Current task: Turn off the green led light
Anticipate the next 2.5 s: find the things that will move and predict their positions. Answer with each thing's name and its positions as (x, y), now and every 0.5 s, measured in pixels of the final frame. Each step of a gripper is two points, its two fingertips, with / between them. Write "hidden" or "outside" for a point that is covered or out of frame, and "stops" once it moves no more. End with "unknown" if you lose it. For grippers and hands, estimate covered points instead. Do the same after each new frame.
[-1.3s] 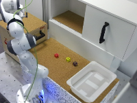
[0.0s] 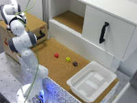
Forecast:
gripper: (19, 27)/(19, 27) (19, 28)/(19, 28) (20, 24)/(20, 24) (34, 26)/(29, 24) (47, 35)/(43, 31) (56, 43)/(52, 39)

